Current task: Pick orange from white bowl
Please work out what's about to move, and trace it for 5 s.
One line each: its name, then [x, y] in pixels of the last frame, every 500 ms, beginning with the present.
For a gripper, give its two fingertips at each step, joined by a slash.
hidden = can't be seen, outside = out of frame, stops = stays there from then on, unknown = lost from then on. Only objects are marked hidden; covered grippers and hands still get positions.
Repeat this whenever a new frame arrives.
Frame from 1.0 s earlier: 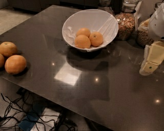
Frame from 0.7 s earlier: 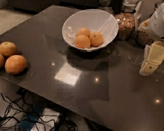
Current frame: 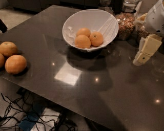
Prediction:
robot gripper: [137, 64]/[134, 23] [128, 55]/[126, 17] [125, 53]/[124, 15] [122, 51]/[122, 15] [117, 47]/[121, 14] [112, 44]/[117, 14] [106, 40]/[109, 16] [102, 41]/[105, 18] [99, 41]/[101, 21] [98, 43]/[99, 23] [97, 44]/[99, 25]

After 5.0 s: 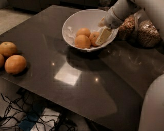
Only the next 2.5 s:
orange: [96, 39] [96, 39] [96, 39] [96, 39] [96, 39] [99, 33]
robot gripper: [97, 44]/[99, 25] [96, 46]/[96, 29] [94, 46]/[94, 31] [93, 46]/[94, 32] [93, 45]/[94, 32] [97, 40]/[96, 26]

